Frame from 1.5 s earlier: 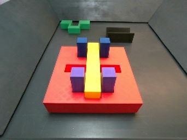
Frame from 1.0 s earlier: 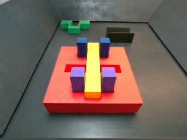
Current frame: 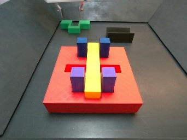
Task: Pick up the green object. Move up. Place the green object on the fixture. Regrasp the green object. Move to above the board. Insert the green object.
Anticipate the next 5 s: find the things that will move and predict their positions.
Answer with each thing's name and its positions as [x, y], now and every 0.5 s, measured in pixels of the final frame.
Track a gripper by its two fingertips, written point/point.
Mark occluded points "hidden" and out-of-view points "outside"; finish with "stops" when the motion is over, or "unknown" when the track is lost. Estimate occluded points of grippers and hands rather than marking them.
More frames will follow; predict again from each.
green bridge-shaped block: [75, 26] [75, 26] [75, 26] [75, 26] [75, 26] [75, 26] [75, 26] [76, 27] [76, 25] [80, 17] [87, 7]
gripper: [79, 16]/[62, 16] [82, 20]/[66, 21] [82, 24]/[66, 24] [82, 28]/[66, 28] [82, 29]/[66, 29] [77, 30]/[70, 29] [78, 29]/[71, 29] [79, 30]/[72, 30] [79, 30]/[72, 30] [78, 21]/[71, 21] [86, 10]/[78, 10]

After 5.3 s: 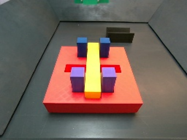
green bridge-shaped block: [91, 0] [98, 0] [105, 2] [112, 9] [119, 14] [121, 18] [124, 23] [125, 26] [124, 27] [124, 28] [124, 30]
gripper: [94, 1]/[85, 1] outside outside [115, 7]/[106, 7] [125, 10]/[116, 10] [130, 19]/[121, 19] [133, 24]/[124, 24] [132, 23]/[124, 23] [131, 24]/[123, 24] [135, 24]/[117, 25] [141, 8]/[121, 9]

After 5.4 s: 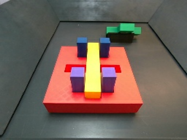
gripper: outside outside outside outside/[138, 1] [153, 3]/[130, 6] [148, 11]/[126, 14] [142, 18]/[122, 20] [137, 21]/[117, 23] [136, 25]/[117, 26] [135, 29]/[117, 31] [135, 30]/[117, 31]

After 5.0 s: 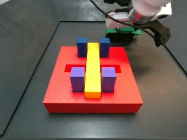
green bridge-shaped block: [124, 30] [124, 29] [125, 28] [125, 28] [128, 13] hidden hidden hidden hidden hidden hidden
gripper: [135, 30]/[117, 31] [130, 30]/[122, 31] [130, 29]/[122, 30] [131, 30]/[122, 31] [135, 16]/[126, 17] outside outside outside outside outside outside

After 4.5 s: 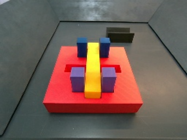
green bridge-shaped block: hidden hidden [92, 6] [94, 13] [97, 25] [100, 36] [97, 42] [95, 44] [94, 43] [96, 44] [95, 44]
gripper: outside outside outside outside/[82, 0] [107, 16]/[89, 17] [108, 26]/[91, 28] [105, 38]/[89, 39] [104, 36]/[89, 37] [98, 33]/[82, 35] [104, 36]/[89, 37] [102, 36]/[87, 37]

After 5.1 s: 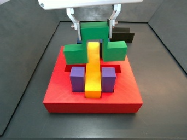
green bridge-shaped block: [95, 44] [94, 45] [92, 47] [94, 51] [94, 52] [95, 52] [95, 52] [95, 52] [95, 54] stops
gripper: [102, 36]/[87, 38] [102, 37]/[86, 39] [99, 40]/[84, 41] [102, 46]/[87, 47] [102, 47]/[87, 48] [102, 47]/[87, 48] [103, 47]/[88, 47] [103, 46]/[88, 47] [103, 49]/[88, 50] [103, 49]/[88, 49] [101, 51]/[86, 51]

